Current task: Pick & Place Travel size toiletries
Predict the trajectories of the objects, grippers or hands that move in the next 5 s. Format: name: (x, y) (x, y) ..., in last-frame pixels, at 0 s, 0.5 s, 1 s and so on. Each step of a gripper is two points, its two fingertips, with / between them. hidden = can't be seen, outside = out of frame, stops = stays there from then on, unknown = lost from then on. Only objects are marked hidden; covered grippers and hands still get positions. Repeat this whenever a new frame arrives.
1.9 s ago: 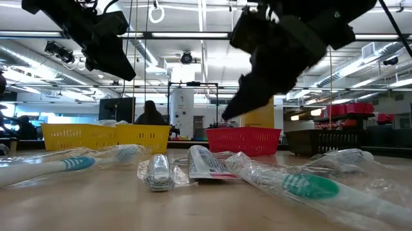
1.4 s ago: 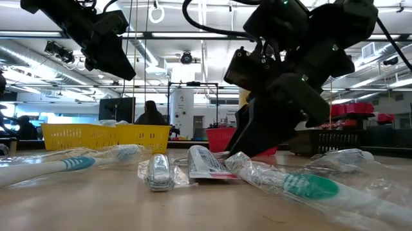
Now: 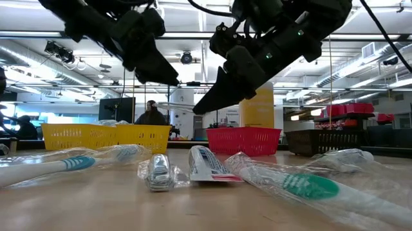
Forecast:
wrapped silver nail clipper: (178, 108) (178, 108) (175, 102) (174, 99) (173, 101) (167, 110) (151, 121) (145, 135) (145, 143) stops
robot's left gripper: (178, 84)/(177, 76) (180, 109)/(176, 103) (182, 105)/(178, 99) (181, 104)/(179, 99) (178, 106)/(177, 104) (165, 104)/(167, 104) (146, 128)/(148, 128) (151, 140)/(154, 141) (151, 129)/(155, 130) (159, 93)/(162, 93) (135, 82)/(136, 78)
robot's right gripper: (194, 111)/(195, 112) (194, 110)/(194, 111) (188, 102)/(189, 103) (186, 100)/(187, 101) (187, 101)/(189, 103) (204, 124)/(211, 124) (202, 123)/(209, 123) (202, 123)/(209, 123) (210, 130)/(215, 130) (253, 91)/(255, 97) (272, 89)/(270, 96)

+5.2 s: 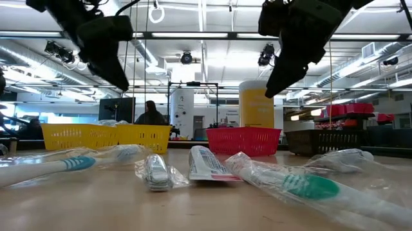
dark blue razor: (3, 163) (3, 163) (3, 163) (3, 163) (3, 163) (52, 119) (125, 78) (153, 73) (154, 74) (154, 74) (177, 78)
robot's left gripper: (127, 90)/(128, 86) (101, 86)/(90, 77) (0, 129)/outside outside outside (42, 121)/(34, 121) (140, 82)/(138, 81) (164, 72)/(163, 71) stops
robot's right gripper: (270, 89)/(268, 96) (267, 87)/(266, 94) (259, 80)/(259, 89) (252, 72)/(252, 82) (227, 53)/(228, 63) (214, 60)/(214, 69) (179, 72)/(181, 78) (170, 60)/(174, 68) (171, 62)/(173, 67) (172, 64)/(173, 66) (173, 67)/(174, 69)

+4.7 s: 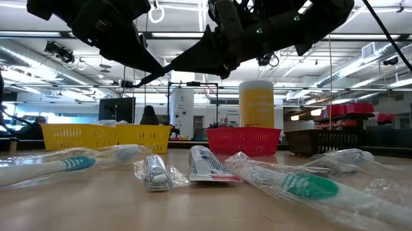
dark blue razor: (154, 74) (193, 80) (231, 87) (241, 115) (237, 133) hidden hidden hidden hidden hidden hidden
small plastic-wrapped white toiletry: (342, 160) (342, 160) (342, 160) (342, 160) (342, 160) (342, 160) (342, 160) (342, 160) (342, 161) (338, 161) (329, 156)
robot's right gripper: (172, 65)/(173, 67) (177, 77)/(178, 78) (236, 78)/(238, 78) (248, 107)/(250, 107) (241, 126)/(243, 127) (236, 127)/(244, 128) (236, 75)/(235, 85) (311, 85)/(290, 101) (346, 156)/(315, 155) (353, 175)/(329, 172) (326, 159)/(315, 158)

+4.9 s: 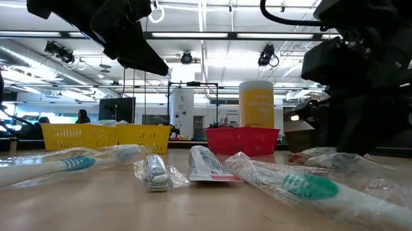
small plastic-wrapped white toiletry: (330, 159) (323, 144) (316, 128) (310, 121) (305, 127) hidden hidden hidden hidden hidden hidden
wrapped blue and white toothbrush: (66, 165) (66, 165) (66, 165) (66, 165) (66, 165) (66, 165) (66, 165) (66, 165) (67, 165) (68, 161) (67, 153)
robot's left gripper: (167, 73)/(168, 70) (167, 73)/(168, 70) (167, 73)/(168, 70) (167, 73)/(168, 70) (167, 73)/(168, 70) (167, 73)/(168, 70) (166, 74)/(167, 67) (139, 82)/(135, 66) (113, 145)/(111, 134) (119, 160)/(117, 155) (116, 160)/(116, 160)
robot's right gripper: (337, 170)/(325, 168) (280, 89)/(277, 89) (291, 97)/(294, 95) (313, 134)/(318, 133) (290, 125)/(299, 127) (259, 53)/(259, 64) (271, 28)/(262, 44) (264, 38)/(259, 50) (266, 40)/(258, 53) (265, 36)/(256, 50) (264, 38)/(257, 50)

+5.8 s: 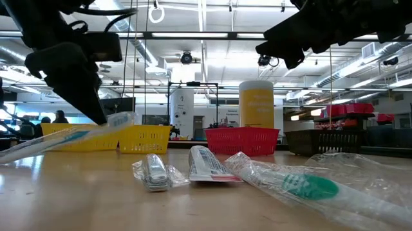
wrapped blue and white toothbrush: (64, 139) (69, 114) (86, 91) (99, 98) (95, 119) (93, 125) stops
robot's left gripper: (105, 125)/(105, 125) (97, 101)/(97, 101) (102, 66)/(102, 66) (105, 84)/(105, 84) (92, 113)/(93, 114) (93, 113)/(97, 115) (114, 94)/(119, 95) (105, 74)/(96, 65) outside outside outside
robot's right gripper: (265, 38)/(257, 50) (264, 40)/(258, 50) (254, 50)/(253, 58) (253, 49)/(253, 56) (253, 49)/(253, 56) (252, 46)/(253, 57) (251, 52)/(250, 65) (221, 53)/(222, 64) (221, 58)/(222, 67) stops

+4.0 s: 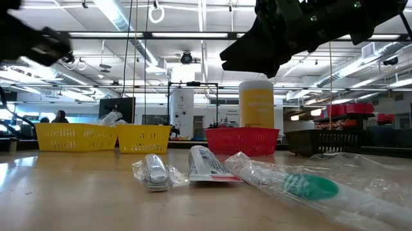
wrapped silver nail clipper: hidden hidden hidden hidden hidden (130, 99) (152, 108) (150, 124) (145, 137) (145, 141) (145, 142)
robot's left gripper: outside outside outside outside outside (128, 102)/(126, 105) (155, 111)/(156, 112) (147, 121)/(148, 121) (143, 132)/(144, 134) (144, 139)/(144, 140) (143, 131)/(145, 133)
robot's right gripper: (221, 58)/(222, 67) (220, 58)/(222, 66) (220, 57)/(222, 65) (220, 58)/(222, 65) (220, 59)/(223, 66) (221, 61)/(223, 67) (224, 69)/(226, 75) stops

